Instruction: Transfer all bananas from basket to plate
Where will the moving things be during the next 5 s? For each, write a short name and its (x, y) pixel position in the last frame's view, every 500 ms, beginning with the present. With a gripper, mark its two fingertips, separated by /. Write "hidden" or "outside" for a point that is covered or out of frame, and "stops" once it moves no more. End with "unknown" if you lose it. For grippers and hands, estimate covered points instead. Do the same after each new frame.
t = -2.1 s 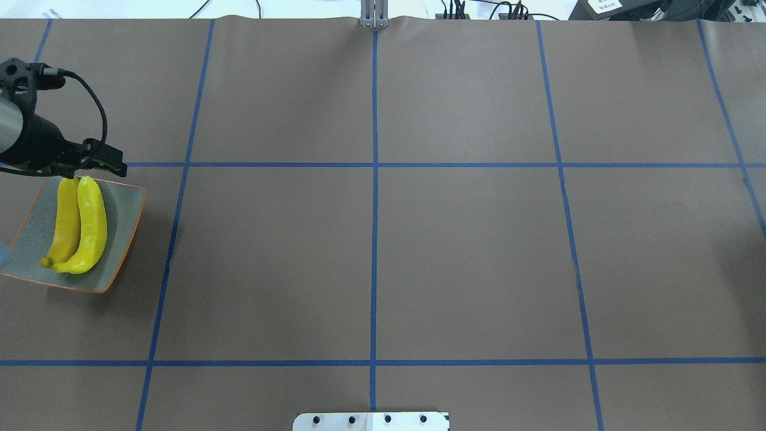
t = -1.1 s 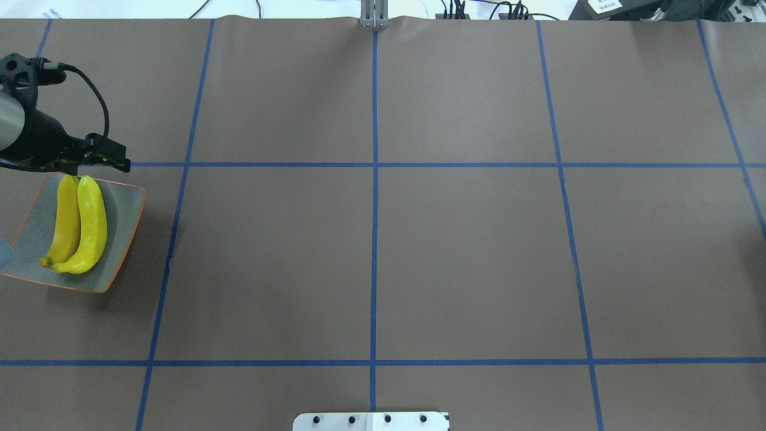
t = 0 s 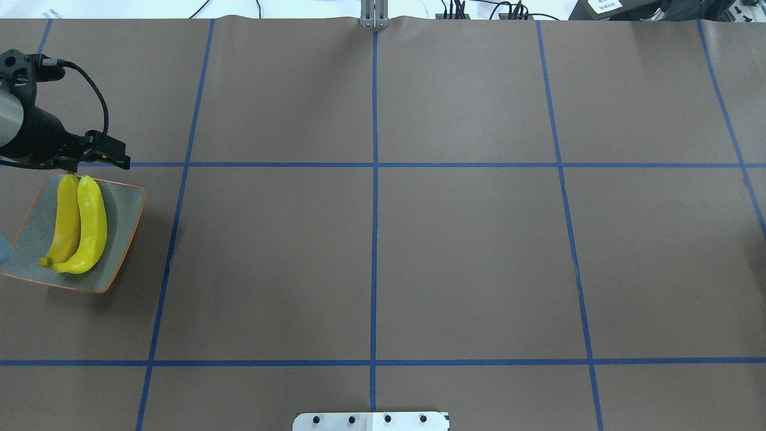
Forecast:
yellow banana: hidden hidden hidden hidden hidden hidden hidden hidden hidden (563, 102) (495, 114)
robot's left gripper: (78, 167)/(127, 164) (77, 166)/(126, 164) (76, 166)/(125, 163) (77, 164)/(126, 161) (78, 164)/(128, 161) (82, 165)/(130, 162) (88, 162)/(137, 158) (122, 139)/(169, 132) (178, 110)/(222, 96) (232, 106)/(271, 85) (284, 118)/(321, 88)
robot's right gripper: outside outside outside outside outside outside outside outside (699, 104)/(717, 113) (556, 89)/(571, 104) (476, 100)/(488, 118)

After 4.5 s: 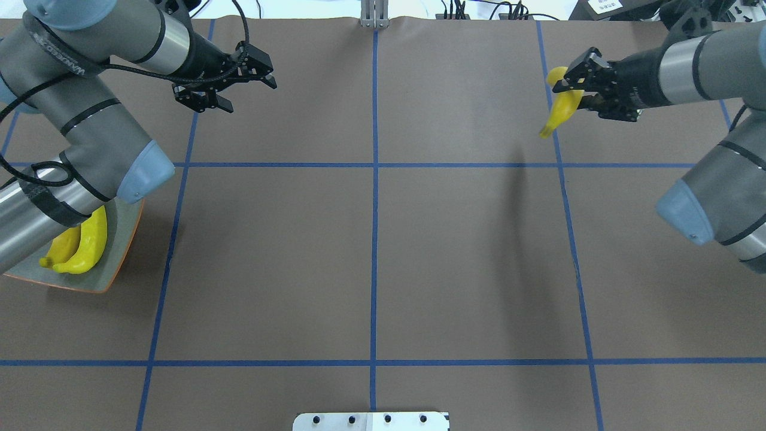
yellow banana: (563, 102) (495, 115) (434, 129) (409, 144) (393, 156) (387, 161) (381, 165) (382, 161) (379, 164) (314, 166) (246, 174)
robot's left gripper: (232, 106)/(272, 85) (285, 118)/(321, 88) (324, 134)/(361, 99) (348, 143)/(384, 104) (355, 148)/(390, 108) (363, 151)/(398, 112) (368, 152)/(401, 114) (383, 147)/(399, 129) (380, 150)/(396, 132) (328, 155)/(342, 139) (247, 154)/(263, 141)
robot's right gripper: (555, 89)/(570, 104) (475, 101)/(487, 118) (428, 122)/(441, 136) (398, 148)/(414, 157) (384, 157)/(401, 163) (373, 165)/(390, 170) (370, 167)/(386, 172) (369, 167)/(386, 172) (378, 159)/(410, 169) (423, 160)/(453, 171) (462, 161)/(492, 171)

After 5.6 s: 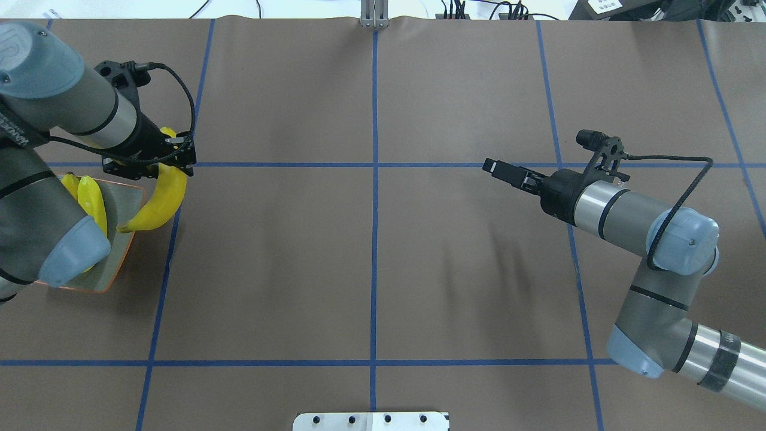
yellow banana: (165, 188) (124, 212) (106, 225) (101, 229) stops
robot's left gripper: (169, 177)/(191, 171) (127, 203)/(149, 198) (111, 213)/(134, 208) (96, 222)/(120, 218) (83, 222)/(127, 215) (90, 207)/(142, 199) (127, 179)/(178, 171) (144, 173)/(193, 163) (150, 174)/(198, 164) (160, 179)/(207, 168) (171, 185)/(217, 173)
robot's right gripper: (486, 164)/(516, 175) (491, 163)/(521, 174) (491, 162)/(521, 174) (491, 163)/(521, 174) (493, 161)/(523, 173) (511, 161)/(541, 172) (591, 151)/(625, 157) (717, 137)/(755, 138) outside outside outside

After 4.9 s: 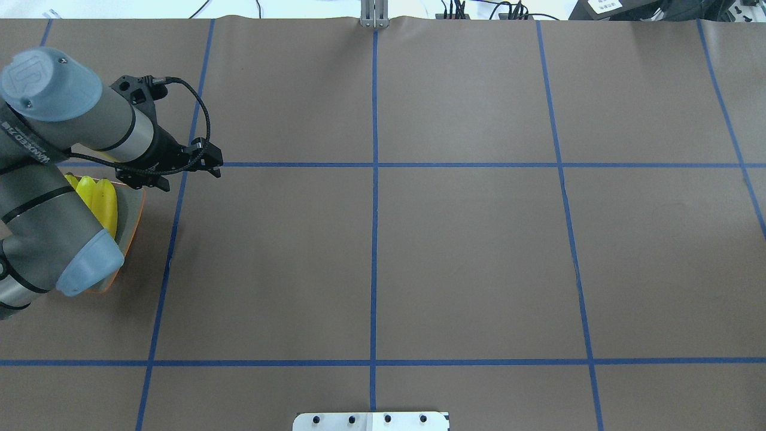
robot's left gripper: (170, 185)/(216, 172) (173, 187)/(219, 174) (173, 187)/(219, 174) (173, 187)/(219, 175) (176, 187)/(222, 174) (176, 187)/(222, 174) (177, 186)/(223, 173) (181, 186)/(227, 172) (191, 188)/(236, 174) (211, 177)/(254, 163) (246, 152)/(287, 138)

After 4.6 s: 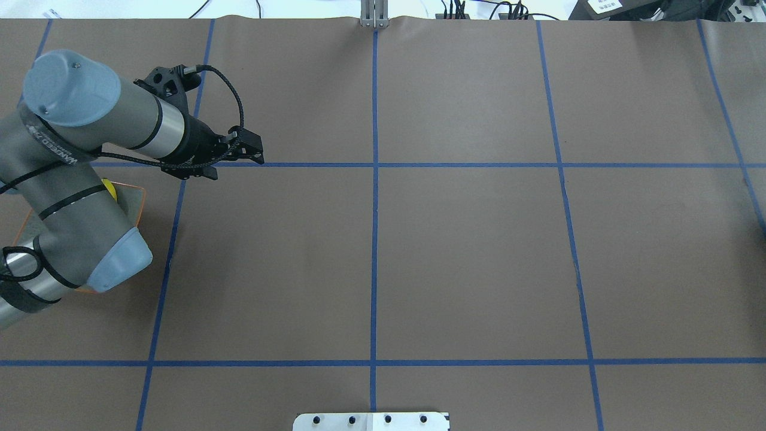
yellow banana: hidden (681, 108) (575, 127) (490, 151) (452, 149) (429, 152) (422, 157) (421, 158) (420, 158) (422, 161) (369, 144)
robot's left gripper: (218, 172)/(261, 158) (258, 146)/(299, 131) (295, 125)/(336, 111) (324, 115)/(364, 101) (353, 133)/(392, 117) (372, 141)/(412, 125) (379, 141)/(417, 126) (387, 144)/(422, 131) (397, 150)/(427, 139) (409, 152)/(423, 147) (378, 141)/(391, 136)
robot's right gripper: outside (742, 139)/(746, 137) (614, 160)/(619, 159) (522, 186)/(527, 185) (479, 186)/(485, 185) (460, 187)/(466, 186) (456, 192)/(462, 191) (455, 192)/(461, 191) (455, 192)/(461, 191) (453, 191)/(462, 189) (463, 161)/(500, 156)

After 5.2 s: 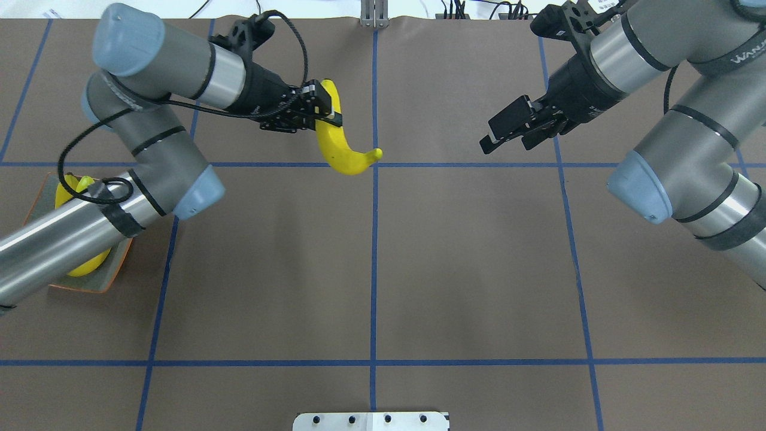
yellow banana: (337, 134) (193, 140) (133, 168) (93, 190) (69, 204) (69, 212) (65, 214) stops
robot's left gripper: (329, 128)/(342, 122) (192, 131)/(203, 126) (137, 162)/(147, 161) (92, 181)/(100, 181) (69, 198)/(77, 197) (65, 201)/(74, 200) (59, 195)/(77, 193) (25, 161)/(45, 158) outside/(26, 137) outside outside
robot's right gripper: (482, 150)/(520, 147) (507, 139)/(547, 134) (513, 140)/(553, 136) (514, 141)/(554, 137) (514, 141)/(555, 137) (514, 140)/(555, 137) (514, 140)/(555, 136) (536, 123)/(578, 121) (582, 104)/(626, 105) (661, 110)/(708, 109) (723, 133)/outside

